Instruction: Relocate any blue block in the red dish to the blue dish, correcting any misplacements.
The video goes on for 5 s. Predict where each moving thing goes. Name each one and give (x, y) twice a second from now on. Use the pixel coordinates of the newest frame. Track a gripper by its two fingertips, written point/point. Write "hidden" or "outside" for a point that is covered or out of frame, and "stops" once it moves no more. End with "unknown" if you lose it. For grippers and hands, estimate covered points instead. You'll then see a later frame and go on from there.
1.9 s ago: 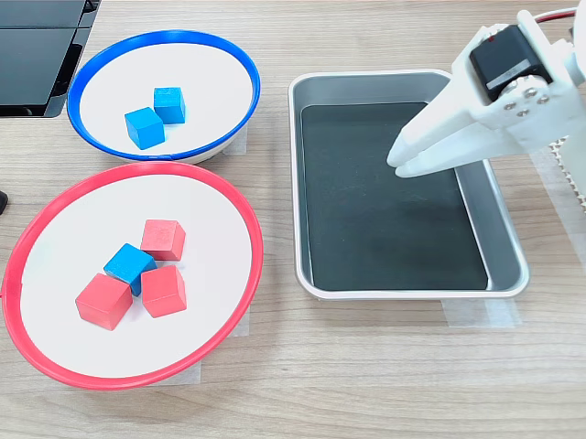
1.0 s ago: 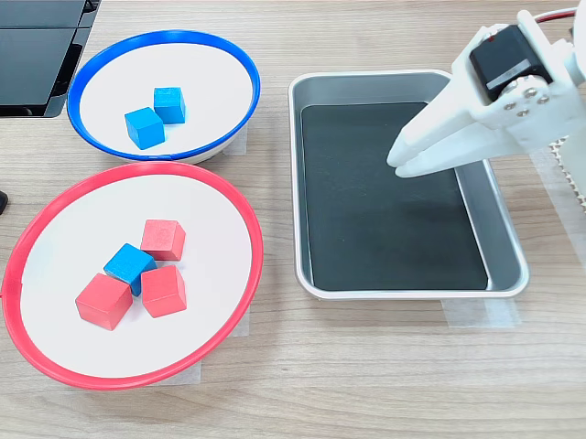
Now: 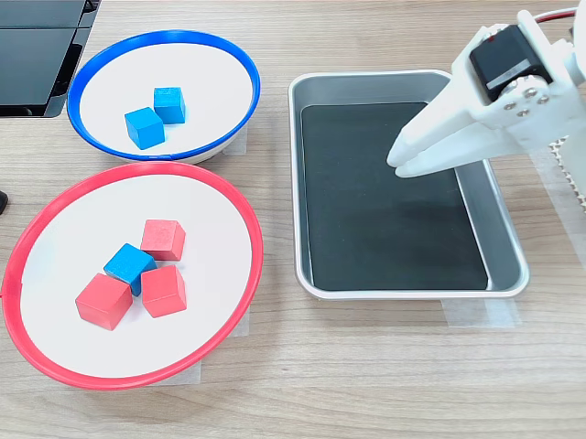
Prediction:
red cube: (163, 291) (163, 291) (163, 291) (163, 291) (163, 291) (163, 291) (163, 291) (163, 291) (156, 307) (153, 318) (154, 317)
gripper: (377, 194)/(377, 194) (377, 194)/(377, 194) (333, 123)/(333, 122) (205, 153)/(215, 147) (148, 218)/(168, 210) (114, 255)/(144, 242) (144, 285)/(176, 267) (151, 271)/(182, 255) (150, 304)/(181, 285) (145, 315)/(175, 296) (145, 298)/(162, 289)

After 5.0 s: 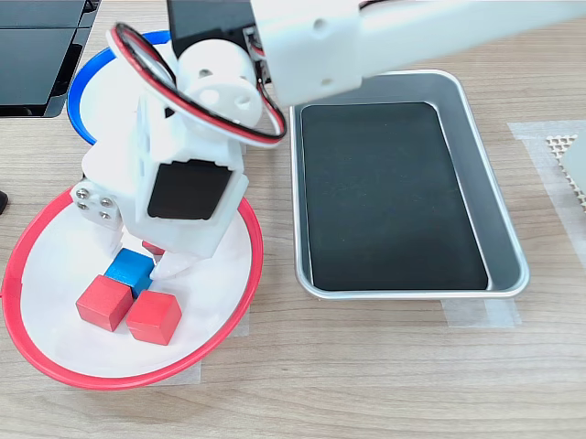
blue cube: (130, 272) (132, 276) (159, 271) (161, 272) (162, 271) (157, 271) (162, 271) (152, 262) (140, 228) (162, 178) (184, 129)
gripper: (145, 298)/(162, 289) (146, 306)/(147, 305) (141, 316)/(142, 316) (166, 297)/(175, 290) (161, 287)/(188, 269) (170, 295)/(195, 277) (169, 314)/(187, 299) (167, 312)/(168, 311) (112, 253)/(114, 252) (190, 118)/(191, 117) (210, 135)/(211, 135)

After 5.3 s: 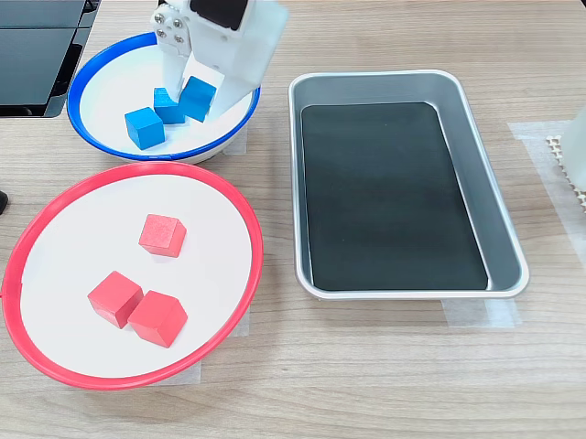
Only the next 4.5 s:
blue cube: (197, 99) (183, 127) stops
gripper: (198, 145)/(199, 144) (197, 163)/(214, 152) (194, 115)/(195, 115) (311, 164)/(311, 164) (361, 195)/(361, 195) (368, 193)/(368, 193) stops

